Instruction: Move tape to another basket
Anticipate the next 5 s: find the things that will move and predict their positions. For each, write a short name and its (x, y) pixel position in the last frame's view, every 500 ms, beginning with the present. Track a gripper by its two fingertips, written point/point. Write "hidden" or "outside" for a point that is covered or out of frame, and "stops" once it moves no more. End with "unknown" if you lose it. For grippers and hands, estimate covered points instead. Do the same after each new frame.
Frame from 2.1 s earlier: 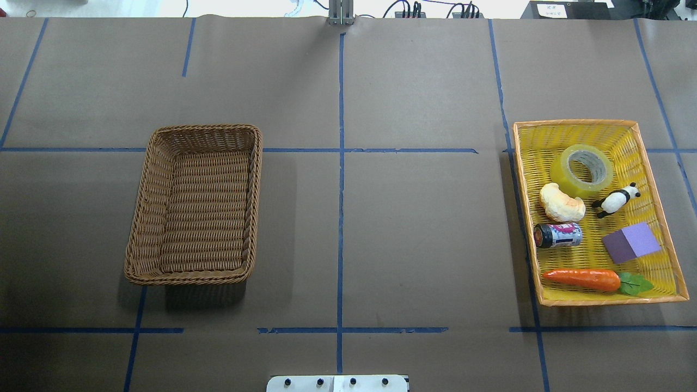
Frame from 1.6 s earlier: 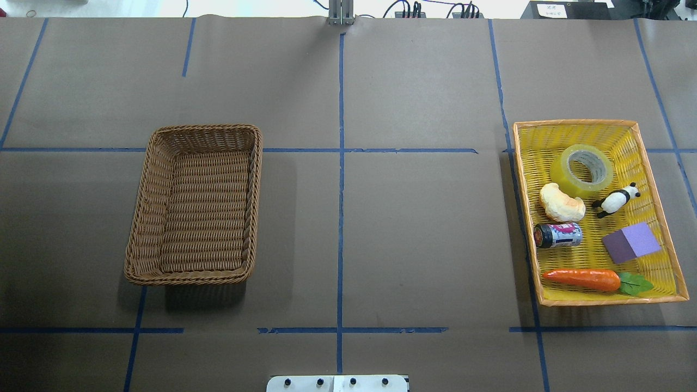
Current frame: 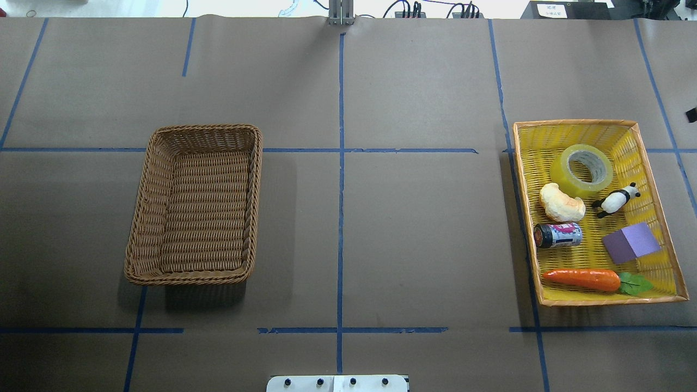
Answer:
yellow tape roll: (583, 171) (583, 171) (583, 171) (583, 171) (583, 171) (580, 166) (575, 148) (570, 114) (525, 110) (479, 119) (439, 138)
robot's left gripper: outside outside outside outside outside outside outside outside outside/(6, 92) (79, 119)/(115, 108) (128, 134)/(156, 113)
robot's right gripper: (688, 119)/outside (627, 127)/(665, 126) (588, 150)/(623, 148) (578, 166)/(613, 163) (578, 167)/(612, 164) (586, 166)/(602, 165) (592, 151)/(600, 151) (585, 122)/(592, 124) (531, 115)/(538, 119) (480, 131)/(486, 136) (450, 143)/(455, 149)

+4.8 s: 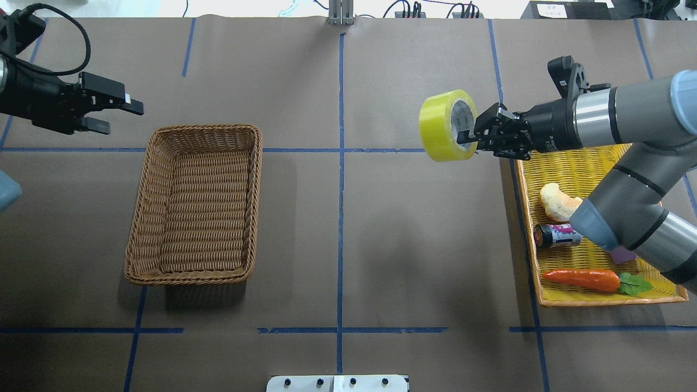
yellow tape roll: (449, 125) (422, 162) (395, 198) (367, 218) (350, 230) (343, 243) (338, 251) (335, 253) (334, 254) (310, 232) (258, 195)
robot's left gripper: (111, 128)/(142, 111) (165, 151)/(184, 123) (220, 177)/(224, 138) (283, 219)/(284, 178) (313, 235)/(313, 192) (329, 238)/(329, 194) (336, 243)/(336, 200) (338, 245)/(339, 204) (346, 235)/(346, 223) (326, 215)/(326, 204) (275, 175)/(278, 165)
robot's right gripper: (458, 139)/(463, 145) (434, 159)/(437, 165) (400, 212)/(402, 217) (371, 234)/(373, 239) (354, 241)/(357, 247) (348, 256)/(351, 261) (344, 264)/(347, 269) (343, 264)/(346, 270) (344, 254)/(353, 272) (349, 243)/(360, 266) (382, 181)/(399, 204)

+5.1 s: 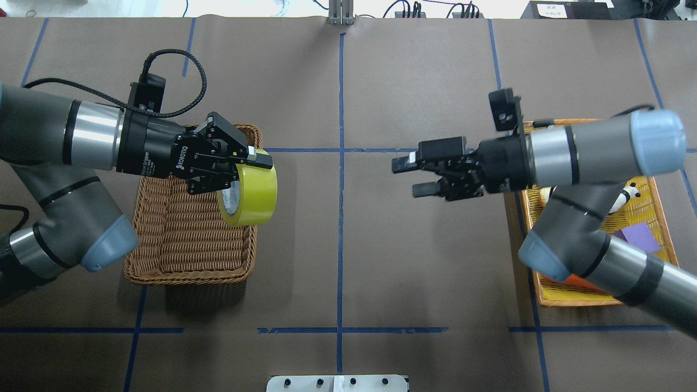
yellow tape roll: (247, 188) (227, 189) (207, 195) (196, 203) stops
robot's left gripper: (268, 174)/(273, 165) (250, 180)/(257, 174) (230, 191)/(239, 188) (218, 205)/(227, 204) (197, 200)/(220, 201) (146, 165)/(193, 167) (58, 118)/(106, 124) outside outside outside outside
robot's right gripper: (392, 167)/(411, 189) (430, 126)/(458, 140) (479, 116)/(516, 119) (555, 112)/(596, 104) (579, 109)/(621, 100) (613, 110)/(654, 98) (669, 120)/outside outside outside outside outside

